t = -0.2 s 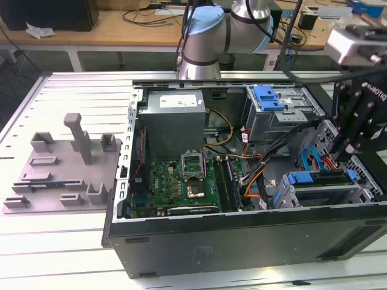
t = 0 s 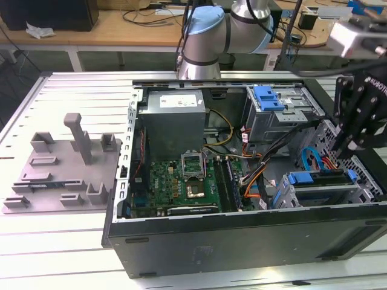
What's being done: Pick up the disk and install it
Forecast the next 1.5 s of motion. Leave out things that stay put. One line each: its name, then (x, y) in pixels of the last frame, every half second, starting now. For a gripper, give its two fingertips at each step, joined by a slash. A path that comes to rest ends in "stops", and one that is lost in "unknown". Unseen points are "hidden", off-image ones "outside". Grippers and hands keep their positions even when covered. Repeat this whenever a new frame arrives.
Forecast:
black robot gripper: (334, 149)/(341, 158) (339, 141)/(346, 154) stops

